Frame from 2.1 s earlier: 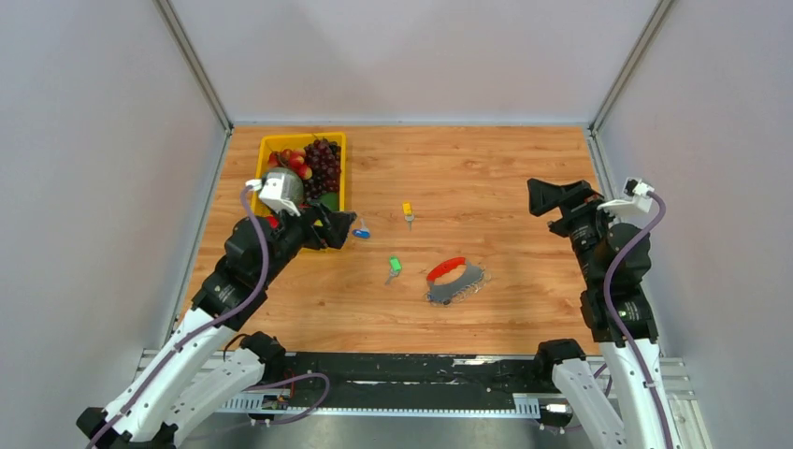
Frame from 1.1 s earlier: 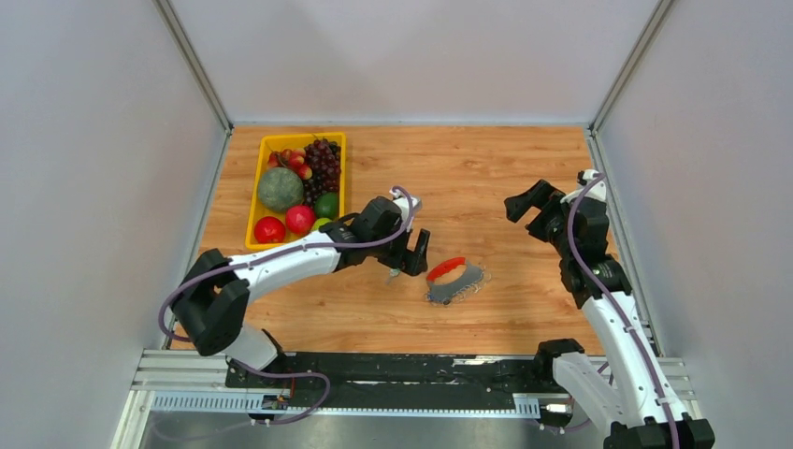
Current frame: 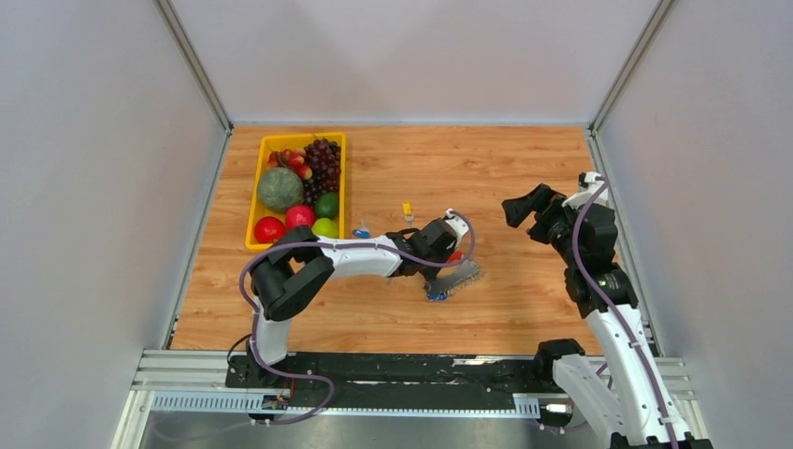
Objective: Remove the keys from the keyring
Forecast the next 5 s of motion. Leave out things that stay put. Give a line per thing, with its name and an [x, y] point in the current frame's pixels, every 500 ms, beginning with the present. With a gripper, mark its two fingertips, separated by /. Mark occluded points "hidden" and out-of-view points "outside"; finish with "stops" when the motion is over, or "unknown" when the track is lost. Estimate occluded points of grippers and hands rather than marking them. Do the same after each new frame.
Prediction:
metal key holder with red handle: [452, 274] [444, 252] [432, 230] [431, 223] [431, 222] [441, 208] [435, 197] [426, 211] [425, 215] [425, 215] [446, 255]
robot's left gripper: [434, 266]/[435, 267] [426, 244]/[427, 245] [410, 223]/[411, 224] [410, 216]/[412, 217] [409, 219]/[412, 220] [372, 227]/[401, 244] [383, 248]/[403, 269] [404, 254]/[413, 275] [410, 258]/[416, 273] [415, 261]/[415, 261] [413, 252]/[413, 252]
robot's right gripper: [506, 202]/[536, 214] [493, 213]/[522, 221] [465, 236]/[483, 230] [430, 246]/[446, 234] [433, 226]/[433, 226] [445, 214]/[445, 214] [437, 204]/[438, 203] [431, 216]/[431, 216] [430, 220]/[430, 219] [430, 221]/[430, 220] [446, 228]/[469, 215]

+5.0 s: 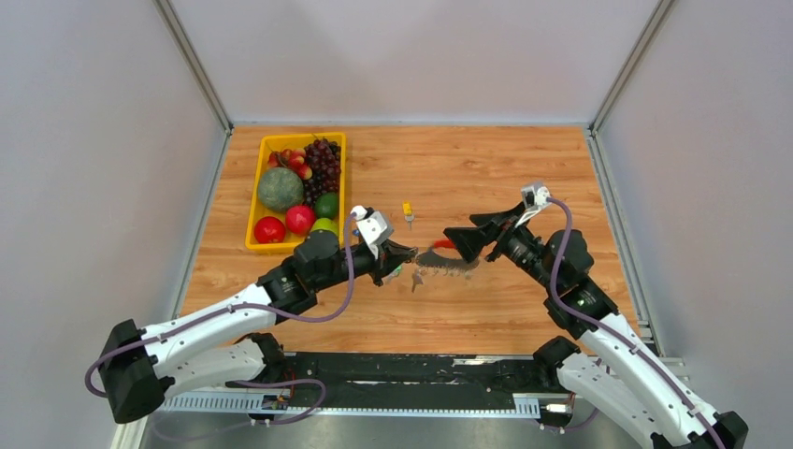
metal key holder with red handle: [447, 258] [425, 275] [408, 280] [408, 272] [414, 278] [412, 276] [412, 282] [422, 289] [400, 290] [396, 272] [393, 268]
robot's left gripper: [413, 252]/[413, 252] [414, 260]/[414, 260] [416, 266]/[416, 266] [419, 263]/[419, 263] [421, 262]/[421, 262] [421, 262]/[421, 262] [419, 263]/[419, 263] [416, 264]/[416, 264] [389, 273]/[389, 273] [389, 263]/[389, 263] [393, 258]/[393, 258]
robot's right gripper: [446, 229]/[470, 216] [440, 249]/[459, 230] [431, 269]/[440, 248] [422, 276]/[425, 263] [417, 281]/[419, 269] [419, 281]/[421, 267] [427, 274]/[431, 256] [427, 266]/[435, 242] [426, 260]/[437, 236] [424, 261]/[432, 239] [417, 273]/[420, 257]

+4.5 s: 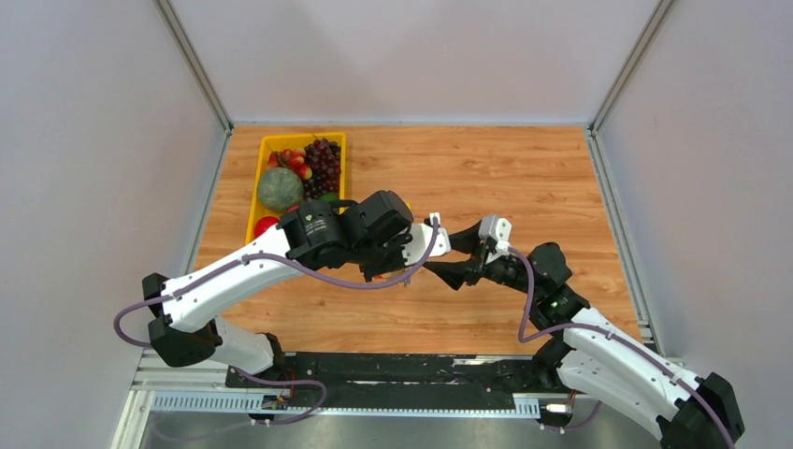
metal key holder with red handle: [396, 270] [393, 268] [393, 268] [405, 275] [417, 286] [420, 271] [417, 269] [400, 276] [403, 287] [415, 282] [415, 272]
robot's left gripper: [389, 262]/[389, 262] [393, 258]/[393, 258] [404, 256]/[404, 256] stops
robot's right gripper: [423, 262]/[431, 240] [417, 274]/[420, 257] [412, 284]/[414, 268] [411, 284]/[416, 262] [410, 283]/[416, 258] [408, 289]/[414, 258] [414, 280]/[424, 251] [420, 263]/[436, 240] [421, 263]/[435, 241] [409, 284]/[418, 257] [408, 282]/[417, 255]

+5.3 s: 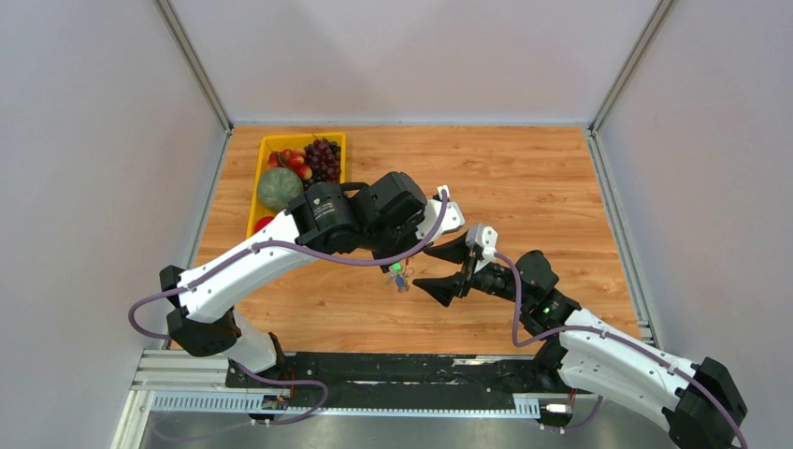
robot's right gripper: [413, 280]/[424, 251] [408, 269]/[412, 259] [412, 261]/[412, 260] [411, 269]/[415, 259] [409, 272]/[415, 256] [411, 269]/[418, 252] [413, 273]/[419, 254] [414, 276]/[419, 258] [414, 276]/[418, 260] [417, 280]/[421, 265] [411, 285]/[414, 269]

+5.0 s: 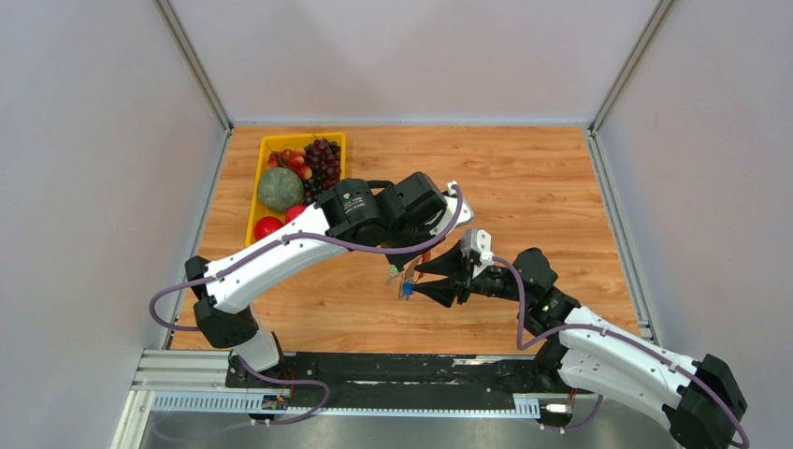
robot's right gripper: [411, 285]/[414, 268] [411, 277]/[416, 258] [409, 277]/[414, 259] [412, 264]/[412, 264] [414, 274]/[415, 274] [418, 281]/[418, 281] [422, 277]/[422, 277] [425, 275]/[425, 275] [426, 270]/[426, 270] [423, 263]/[423, 263] [418, 267]/[421, 258]

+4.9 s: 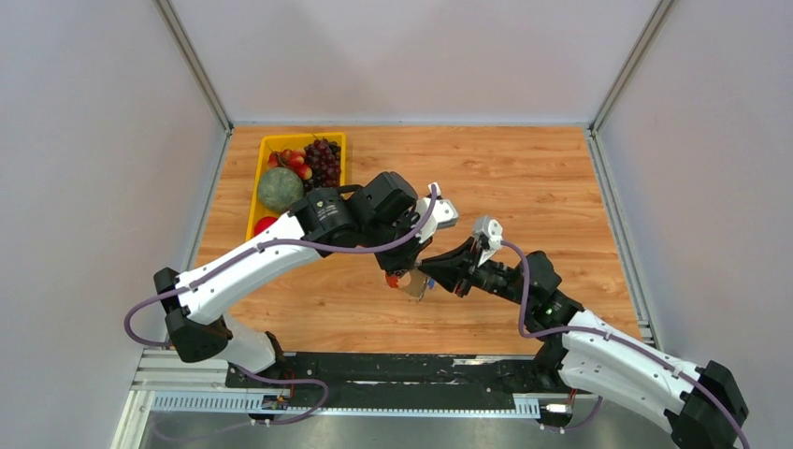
metal key holder with red handle: [408, 282] [410, 286] [411, 291] [403, 293] [403, 293] [399, 289] [415, 277] [395, 298] stops
robot's left gripper: [412, 267]/[412, 267] [408, 264]/[408, 264] [403, 270]/[403, 270] [404, 272]/[404, 272] [405, 273]/[405, 273] [398, 268]/[398, 268] stops
robot's right gripper: [419, 264]/[421, 261] [424, 277]/[431, 258] [420, 274]/[425, 258] [411, 279]/[414, 263] [407, 276]/[408, 263] [408, 268]/[408, 268] [415, 259]/[415, 259] [416, 272]/[420, 256] [403, 276]/[405, 260] [391, 288]/[392, 273] [393, 288]/[394, 274]

